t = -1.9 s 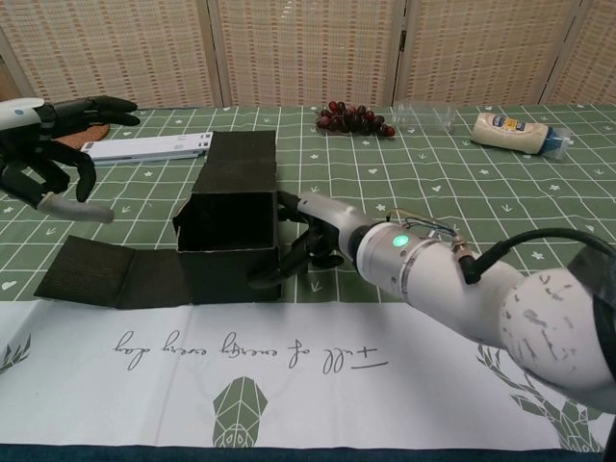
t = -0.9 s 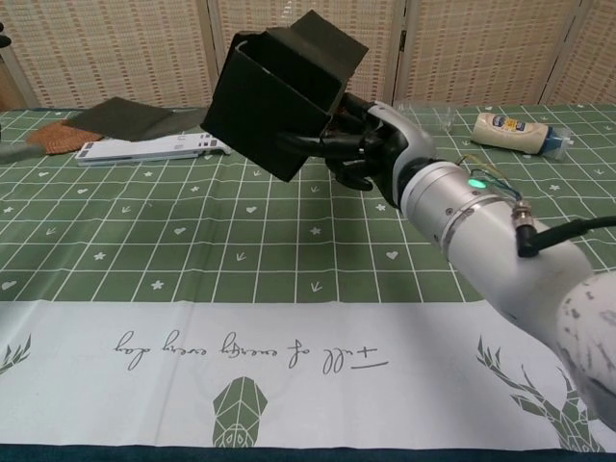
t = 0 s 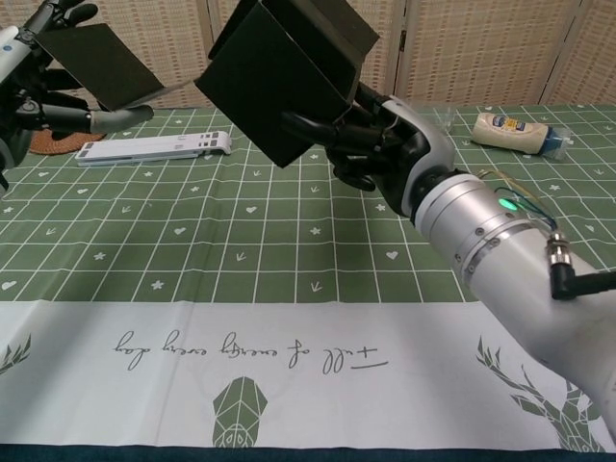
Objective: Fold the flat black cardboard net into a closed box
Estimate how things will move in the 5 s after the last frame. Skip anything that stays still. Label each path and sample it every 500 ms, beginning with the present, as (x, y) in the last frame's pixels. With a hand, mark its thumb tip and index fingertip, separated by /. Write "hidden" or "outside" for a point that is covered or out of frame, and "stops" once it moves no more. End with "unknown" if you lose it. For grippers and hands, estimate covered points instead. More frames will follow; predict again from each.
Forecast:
black cardboard box: (269, 73) (269, 79) (257, 89) (246, 100) (241, 144) (250, 179) (255, 205) (257, 225) (257, 236) (253, 245) (249, 246)
left robot hand: (152, 113)/(96, 11) (144, 89)/(85, 0) (111, 84)/(55, 0) (125, 83)/(82, 0) (160, 115)/(166, 21) (194, 166)/(205, 109) (207, 200)/(230, 172) (214, 220)/(250, 218) (215, 232)/(250, 232) (204, 243)/(235, 242) (196, 251)/(222, 249)
right robot hand: (283, 118)/(333, 94) (280, 132)/(331, 104) (275, 147)/(324, 116) (260, 165)/(310, 127) (253, 203)/(295, 154) (256, 239)/(291, 181) (264, 270)/(293, 205) (270, 290)/(293, 219) (274, 298)/(292, 224) (271, 301)/(288, 227) (270, 305)/(287, 229)

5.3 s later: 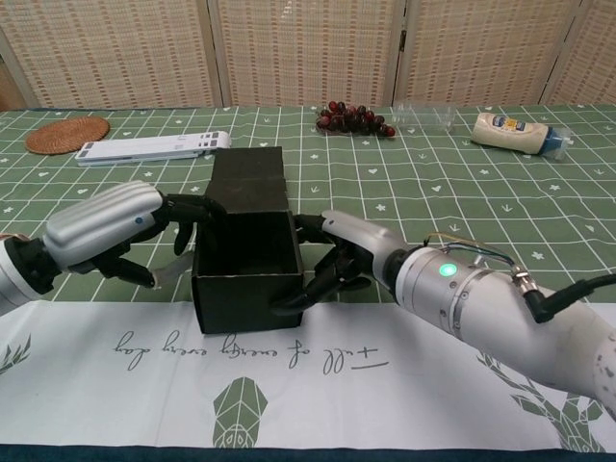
black cardboard box: (247, 246) (251, 247) (254, 248) (252, 243) (272, 222) (259, 223) (249, 229) (252, 233) (252, 233) (252, 233) (260, 231)
left robot hand: (194, 256)/(218, 250) (201, 261)/(219, 258) (207, 262)/(224, 258) (202, 254)/(219, 250) (181, 272)/(223, 194) (158, 237)/(184, 142) (138, 204)/(146, 117) (131, 211)/(135, 141) (134, 252)/(140, 184) (165, 280)/(169, 213) (208, 281)/(206, 213)
right robot hand: (270, 308)/(287, 231) (273, 310)/(288, 232) (276, 313)/(291, 233) (273, 304)/(290, 227) (289, 281)/(311, 211) (280, 279)/(299, 213) (276, 288)/(291, 216) (312, 291)/(324, 207) (387, 194)/(390, 112) (427, 146)/(424, 66) (441, 153)/(436, 77)

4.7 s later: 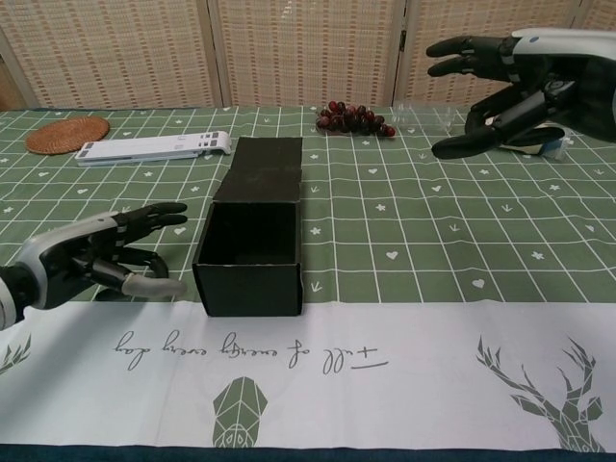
black cardboard box: (252, 233) (265, 230) (269, 225) (261, 214) (250, 196) (258, 195) (258, 189) (249, 213) (234, 235) (229, 239) (231, 244)
left robot hand: (185, 288)/(187, 219) (223, 277)/(219, 208) (229, 274)/(221, 214) (219, 260)/(213, 211) (200, 242)/(197, 191) (195, 244)/(198, 183) (205, 259)/(211, 199) (205, 262)/(201, 207) (193, 263)/(182, 207) (167, 254)/(163, 193) (139, 224)/(127, 162)
right robot hand: (432, 150)/(428, 72) (447, 155)/(442, 80) (444, 177)/(439, 104) (437, 193)/(433, 129) (400, 194)/(399, 147) (328, 171)/(331, 142) (303, 150)/(301, 114) (255, 143)/(258, 117) (213, 189)/(216, 155) (226, 222)/(215, 172) (253, 247)/(223, 187)

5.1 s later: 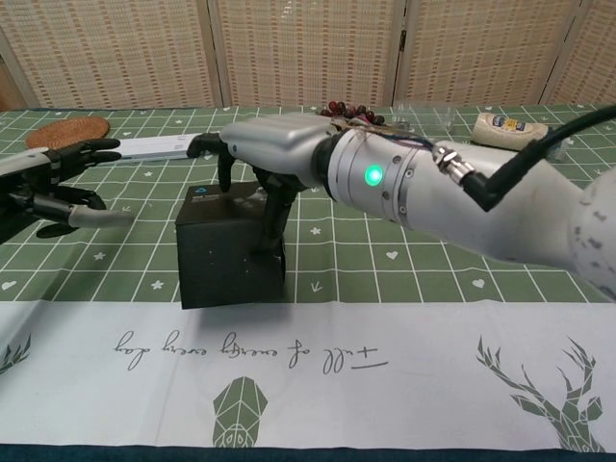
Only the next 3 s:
black cardboard box: (231, 244) (233, 240) (235, 235) (237, 234) (243, 234) (251, 236) (251, 236)
left robot hand: (133, 218)/(120, 156) (121, 206)/(111, 146) (119, 205)/(111, 145) (118, 201)/(111, 141) (103, 195)/(98, 127) (72, 195)/(70, 107) outside
right robot hand: (258, 252)/(224, 190) (268, 256)/(232, 202) (268, 253)/(231, 204) (271, 250)/(233, 202) (312, 223)/(276, 179) (439, 155)/(417, 117) (577, 123)/(562, 87)

